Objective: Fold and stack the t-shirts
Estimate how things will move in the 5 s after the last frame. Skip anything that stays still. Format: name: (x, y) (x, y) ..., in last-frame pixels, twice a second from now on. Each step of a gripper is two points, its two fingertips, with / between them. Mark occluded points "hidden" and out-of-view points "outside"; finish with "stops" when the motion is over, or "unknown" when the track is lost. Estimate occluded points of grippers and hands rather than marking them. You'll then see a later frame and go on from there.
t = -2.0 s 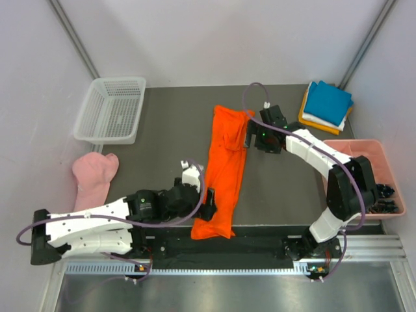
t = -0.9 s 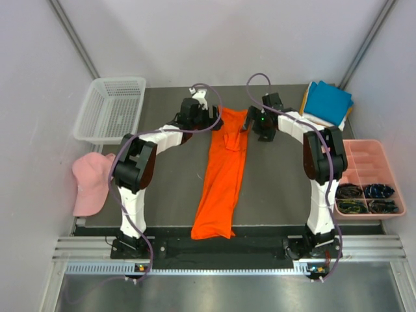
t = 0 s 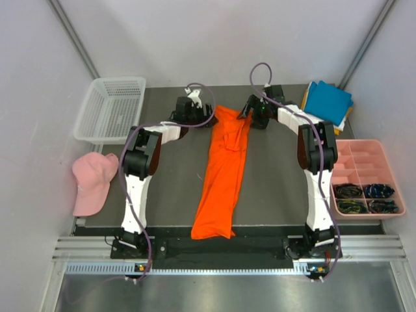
orange t-shirt: (222, 173) (222, 173) (222, 172) (228, 163) (229, 157) stops
robot's left gripper: (206, 121)/(218, 121) (214, 119)/(218, 119) (219, 118)/(219, 118) (220, 112)/(220, 112) (211, 109)/(211, 109) (196, 104)/(208, 101) (189, 121)/(202, 115) (195, 182)/(210, 181) (200, 199)/(215, 200) (203, 207)/(212, 208) (209, 211)/(211, 211)
robot's right gripper: (237, 119)/(249, 127) (240, 125)/(243, 127) (242, 125)/(242, 125) (247, 115)/(247, 115) (245, 109)/(245, 109) (250, 104)/(256, 110) (254, 134)/(262, 141) (245, 184)/(259, 190) (234, 203)/(247, 208) (229, 206)/(241, 211) (236, 210)/(248, 215)

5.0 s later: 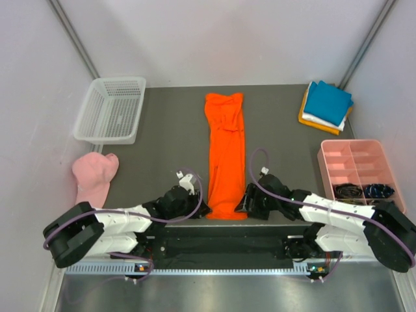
orange t-shirt: (226, 155) (226, 155) (226, 155) (227, 155) (227, 149) (227, 140) (227, 134) stops
robot's left gripper: (209, 210)/(211, 211) (208, 212)/(209, 212) (207, 212)/(208, 212) (207, 212)/(207, 212) (211, 192)/(211, 192) (209, 168)/(209, 168) (221, 139)/(221, 139) (213, 134)/(213, 134) (211, 136)/(211, 136) (201, 128)/(212, 125) (193, 124)/(204, 120)
robot's right gripper: (236, 210)/(247, 214) (239, 211)/(247, 215) (241, 211)/(246, 213) (247, 213)/(247, 213) (248, 194)/(248, 194) (250, 166)/(250, 166) (247, 146)/(247, 146) (245, 134)/(245, 134) (244, 135)/(244, 135) (241, 125)/(247, 128) (238, 122)/(246, 125)

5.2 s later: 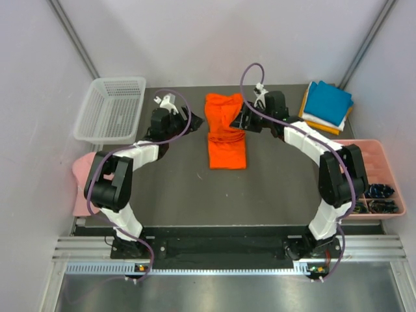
robot's left gripper: (192, 124)/(203, 120) (189, 130)/(201, 125) (186, 130)/(200, 124) (184, 130)/(199, 125) (183, 130)/(198, 126) (183, 126)/(198, 123) (200, 156)/(218, 157) (199, 159)/(216, 160) (204, 160)/(218, 161) (210, 163)/(216, 163) (214, 165)/(214, 165)
robot's right gripper: (230, 126)/(240, 128) (222, 146)/(232, 148) (219, 139)/(229, 141) (216, 131)/(226, 133) (220, 123)/(231, 124) (244, 112)/(257, 114) (251, 159)/(264, 161) (246, 161)/(258, 163) (240, 164)/(251, 166) (241, 163)/(245, 164) (242, 165)/(242, 165)

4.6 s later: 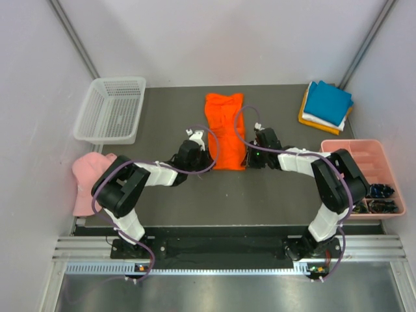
orange t-shirt: (226, 132) (225, 135) (226, 155) (227, 165) (226, 158) (226, 155) (227, 151) stops
robot's left gripper: (212, 163)/(215, 163) (214, 169)/(214, 169) (211, 193)/(211, 193) (209, 208)/(209, 208) (211, 173)/(211, 173) (207, 136)/(207, 136) (210, 135)/(210, 135) (201, 128)/(213, 129) (178, 114)/(197, 112) (192, 133)/(207, 131) (228, 145)/(239, 146)
robot's right gripper: (242, 165)/(244, 165) (243, 168)/(243, 168) (244, 192)/(244, 192) (247, 209)/(247, 209) (244, 172)/(244, 172) (245, 138)/(245, 138) (245, 136)/(245, 136) (240, 128)/(249, 130) (247, 120)/(259, 123) (235, 134)/(247, 137) (244, 136)/(259, 140)

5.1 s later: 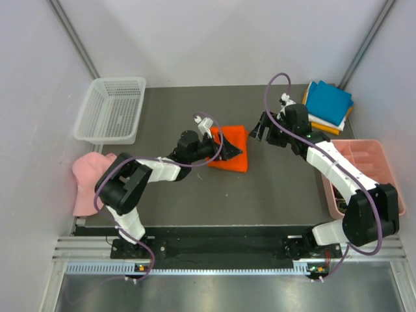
robot's left gripper: (231, 150)/(242, 151) (227, 164)/(237, 163) (232, 136)/(243, 137) (228, 138)/(240, 137) (225, 133)/(237, 132) (232, 128)/(243, 126) (242, 134)/(252, 133) (239, 134)/(249, 132) (205, 117)/(219, 116) (197, 145)/(212, 142) (199, 148)/(214, 146)
robot's right gripper: (250, 135)/(266, 139) (252, 138)/(268, 142) (252, 140)/(268, 145) (253, 142)/(269, 146) (255, 144)/(272, 148) (257, 145)/(275, 149) (258, 145)/(275, 149) (258, 148)/(276, 152) (248, 156)/(264, 161) (241, 149)/(254, 155) (236, 145)/(247, 151)

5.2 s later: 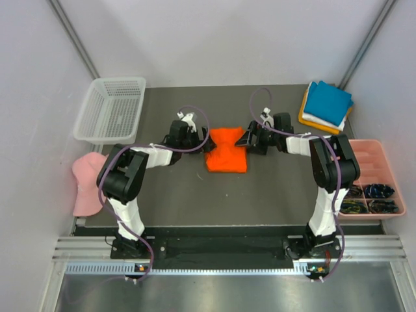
orange t-shirt: (226, 150) (224, 151) (220, 152) (218, 153) (226, 142) (261, 113) (283, 100) (306, 87) (328, 73) (327, 81) (328, 91)
robot's left gripper: (200, 148)/(216, 146) (201, 147)/(217, 146) (201, 147)/(217, 146) (201, 147)/(217, 146) (184, 130)/(202, 127) (186, 151)/(203, 147) (186, 157)/(203, 153) (188, 160)/(205, 156) stops
robot's right gripper: (235, 145)/(246, 151) (226, 148)/(237, 152) (222, 149)/(232, 153) (226, 155)/(226, 156) (234, 144)/(234, 144) (267, 110)/(268, 110) (289, 97)/(289, 97) (294, 84)/(294, 84) (334, 71)/(334, 71) (333, 77)/(333, 77) (335, 88)/(335, 88)

